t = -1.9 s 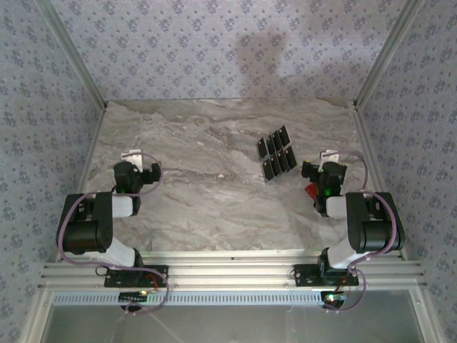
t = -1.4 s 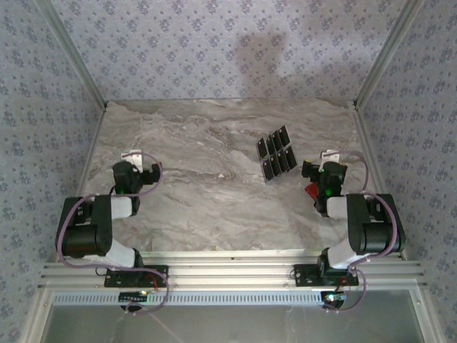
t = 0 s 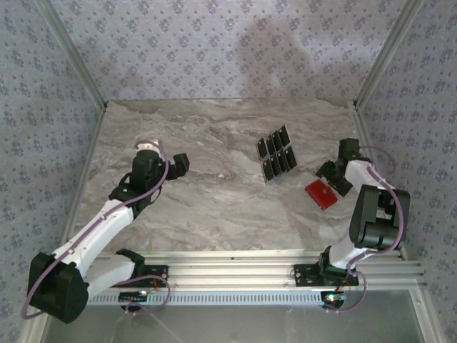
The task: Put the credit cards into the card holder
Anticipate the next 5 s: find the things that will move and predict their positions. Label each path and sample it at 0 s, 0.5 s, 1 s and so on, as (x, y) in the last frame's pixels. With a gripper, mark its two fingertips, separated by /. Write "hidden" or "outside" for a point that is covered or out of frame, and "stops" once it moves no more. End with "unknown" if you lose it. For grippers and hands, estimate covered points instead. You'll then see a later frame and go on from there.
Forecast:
red card holder: (321, 194) (321, 195) (314, 200) (288, 201) (258, 200) (227, 199) stops
robot's left gripper: (159, 163)/(183, 157) (159, 168)/(183, 162) (159, 168)/(183, 163) (160, 169)/(184, 163) (162, 167)/(186, 162) (157, 171)/(181, 164) (153, 182)/(177, 173) (155, 184)/(178, 176) stops
robot's right gripper: (322, 176)/(337, 189) (317, 185)/(331, 194) (310, 191)/(323, 199) (285, 200)/(299, 208) (237, 197)/(251, 204) (213, 185)/(230, 188) (228, 199)/(242, 192) (226, 199)/(238, 192) (230, 197)/(238, 193) (229, 198)/(240, 192) (232, 194)/(235, 193)

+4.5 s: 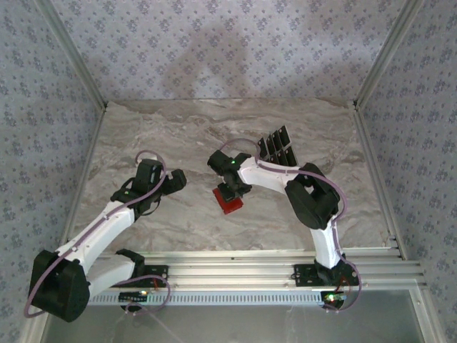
red card holder: (228, 199) (227, 197) (228, 194) (221, 188) (218, 197) (218, 197) (218, 197) (218, 195) stops
robot's left gripper: (157, 185)/(180, 176) (158, 186)/(181, 177) (163, 186)/(185, 177) (181, 184)/(201, 174) (194, 179)/(211, 171) (177, 181)/(196, 171) (163, 186)/(182, 173) (163, 187)/(182, 174) (168, 190)/(187, 178) (184, 184)/(202, 173) (195, 184)/(208, 175)
robot's right gripper: (229, 198)/(240, 192) (232, 194)/(235, 193) (233, 193)/(236, 191) (226, 187)/(230, 186) (223, 183)/(226, 182) (221, 192)/(229, 189) (217, 194)/(225, 191) (222, 193)/(224, 192) (225, 190)/(225, 190) (220, 186)/(220, 185) (219, 185)/(219, 185)

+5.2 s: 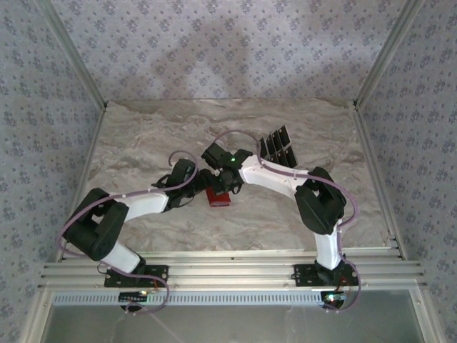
red card holder: (218, 193) (219, 197) (221, 195) (223, 192) (222, 191) (220, 190) (223, 194) (220, 196) (218, 199) (227, 199) (233, 201)
robot's left gripper: (201, 184)/(211, 177) (210, 178)/(211, 177) (210, 179)/(213, 177) (208, 188)/(217, 181) (215, 183)/(216, 182) (213, 180)/(213, 179) (205, 186)/(214, 181) (197, 184)/(210, 179) (192, 189)/(205, 184) (187, 194)/(202, 190) (187, 194)/(202, 190)
robot's right gripper: (220, 188)/(221, 188) (221, 190)/(222, 190) (224, 188)/(224, 188) (226, 186)/(226, 186) (225, 185)/(225, 185) (236, 183)/(236, 183) (232, 181)/(232, 181) (223, 180)/(223, 180) (224, 181)/(224, 180) (250, 199)/(250, 199) (245, 191)/(254, 191)

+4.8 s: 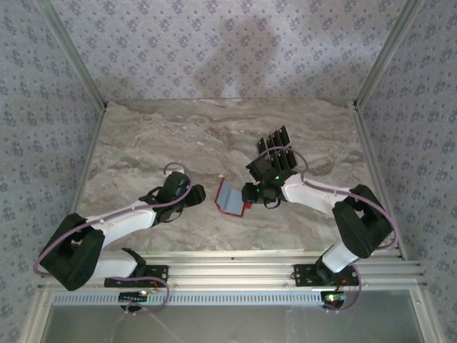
robot's left gripper: (187, 195)/(201, 191) (188, 193)/(202, 189) (188, 191)/(203, 187) (188, 192)/(203, 188) (189, 192)/(203, 188) (189, 192)/(203, 188) (186, 201)/(199, 198) (191, 203)/(203, 202) (197, 206)/(210, 206) (204, 201)/(217, 201) (196, 204)/(207, 203)
robot's right gripper: (246, 197)/(255, 197) (238, 190)/(247, 190) (239, 191)/(253, 191) (237, 191)/(249, 193) (230, 188)/(242, 190) (222, 188)/(234, 190) (213, 190)/(225, 193) (208, 187)/(219, 192) (204, 185)/(215, 191) (203, 186)/(214, 191) (206, 183)/(217, 190)

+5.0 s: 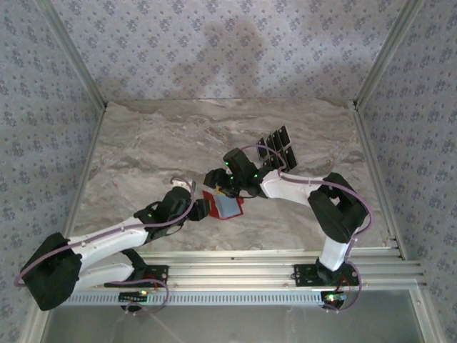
robot's left gripper: (196, 204)/(208, 203) (187, 207)/(198, 206) (186, 206)/(197, 205) (187, 202)/(200, 202) (189, 195)/(203, 194) (189, 201)/(203, 202) (189, 200)/(203, 201) (189, 199)/(203, 201) (189, 199)/(203, 200) (190, 198)/(204, 200) (200, 188)/(213, 190)
robot's right gripper: (206, 183)/(217, 190) (220, 193)/(231, 199) (224, 195)/(236, 197) (228, 196)/(241, 195) (229, 199)/(241, 198) (227, 199)/(239, 198) (224, 200)/(236, 199) (219, 197)/(232, 196) (220, 195)/(233, 193) (219, 193)/(232, 192) (226, 192)/(239, 193)

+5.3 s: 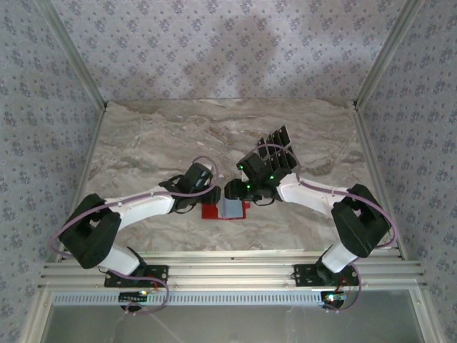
robot's left gripper: (203, 191)/(217, 193) (206, 192)/(220, 194) (186, 189)/(200, 189) (188, 193)/(203, 194) (191, 203)/(204, 204) (192, 202)/(205, 204) (186, 200)/(200, 202) (191, 203)/(205, 205) (187, 209)/(201, 211) (188, 193)/(201, 195) (187, 190)/(201, 191)
robot's right gripper: (227, 194)/(239, 195) (230, 192)/(241, 193) (218, 196)/(229, 196) (222, 195)/(234, 195) (225, 198)/(237, 198) (216, 199)/(227, 200) (211, 198)/(222, 199) (205, 197)/(217, 198) (219, 193)/(231, 192) (226, 202)/(238, 202) (225, 192)/(237, 193)

